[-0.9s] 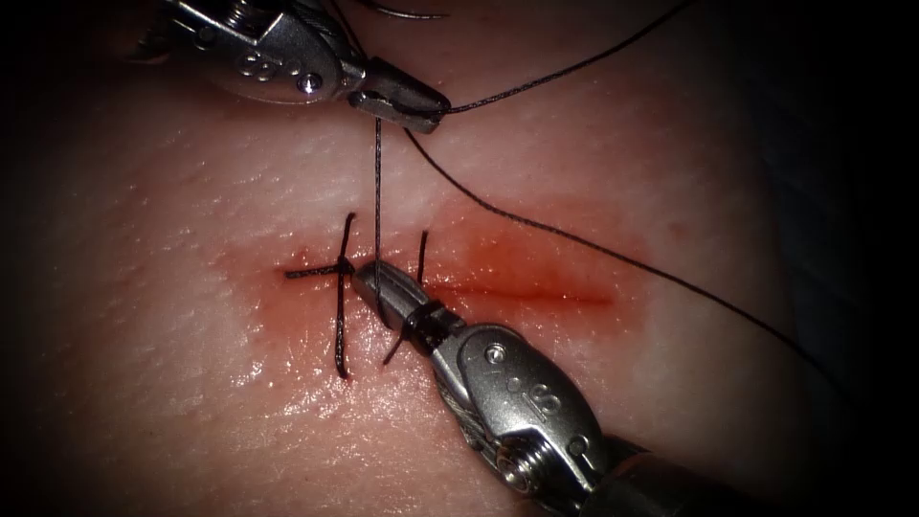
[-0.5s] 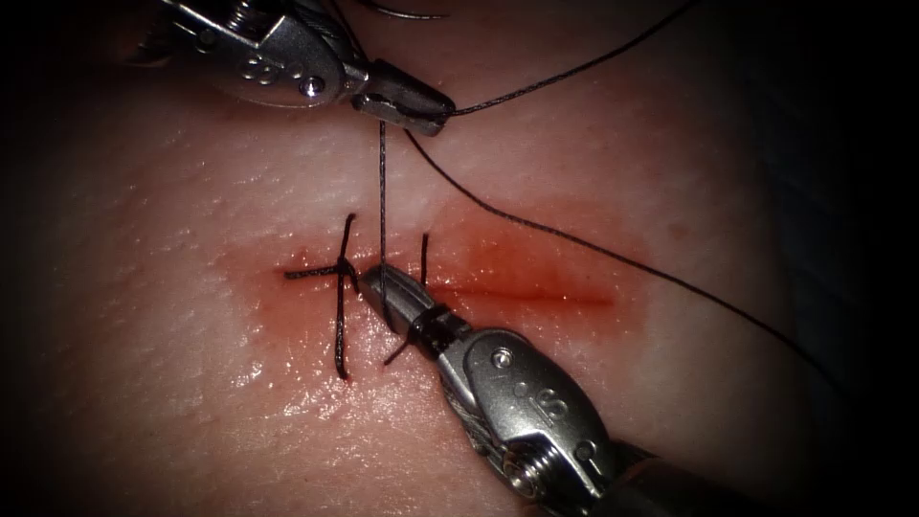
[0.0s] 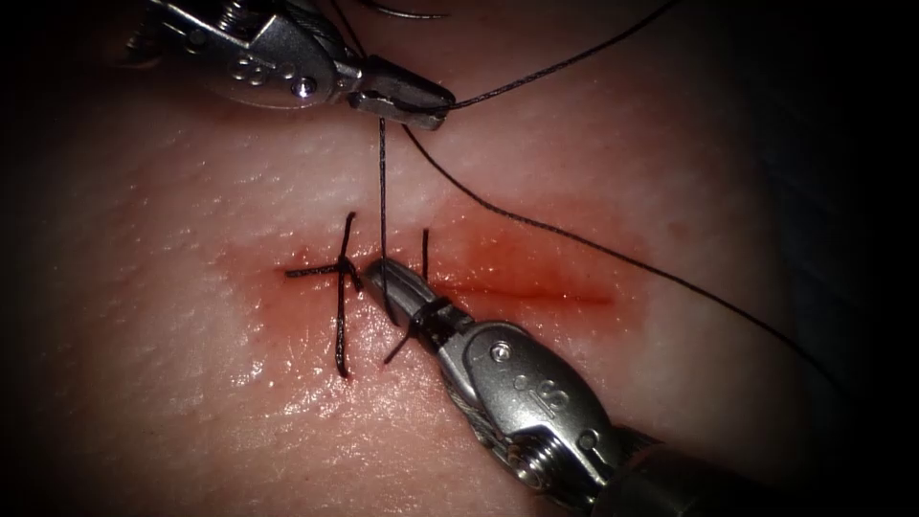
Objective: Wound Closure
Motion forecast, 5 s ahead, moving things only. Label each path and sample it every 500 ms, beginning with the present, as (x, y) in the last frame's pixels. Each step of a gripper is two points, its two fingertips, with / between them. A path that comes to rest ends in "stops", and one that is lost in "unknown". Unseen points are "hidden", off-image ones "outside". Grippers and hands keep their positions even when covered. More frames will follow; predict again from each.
black suture thread: (447, 187) (441, 184) (438, 195) (438, 195) (437, 181) (437, 188) (438, 194) (438, 201) (437, 211) (434, 219) (428, 218)
left gripper: (454, 101)/(442, 125) (429, 89)/(418, 115) (398, 151)/(389, 177) (392, 180)/(383, 204) (396, 154)/(388, 181) (404, 104)/(396, 130) (412, 54)/(404, 79) (419, 4)/(412, 27) outside outside outside
right gripper: (376, 263)/(365, 276) (376, 250)/(365, 264) (378, 250)/(366, 264) (358, 215)/(347, 230) (372, 169)/(360, 185) (381, 201)/(370, 216) (390, 233)/(381, 247) (399, 264)/(391, 277) (389, 326)/(379, 342) (378, 368)/(367, 385) (339, 371)/(329, 386)

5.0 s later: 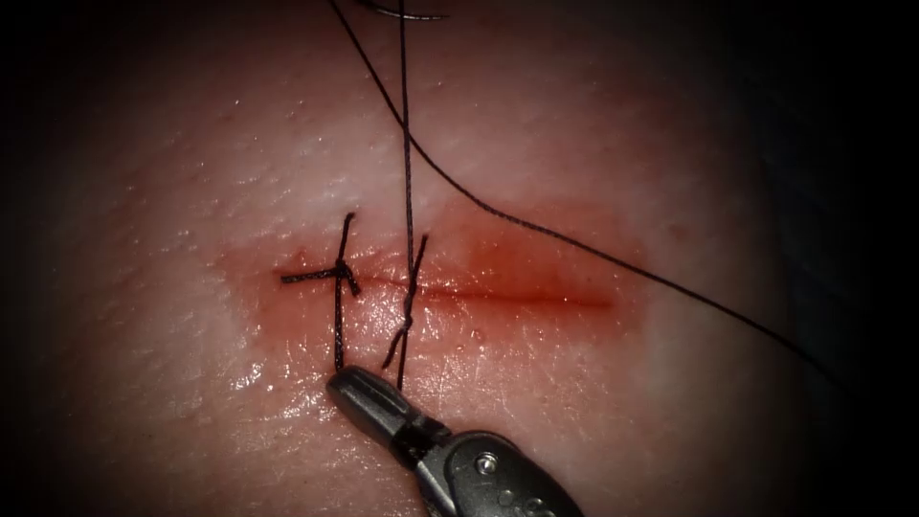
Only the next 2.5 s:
right gripper: (339, 371)/(329, 386) (343, 395)/(335, 409) (339, 400)/(331, 415) (335, 406)/(327, 420) (320, 437)/(311, 451) (294, 491)/(284, 506)

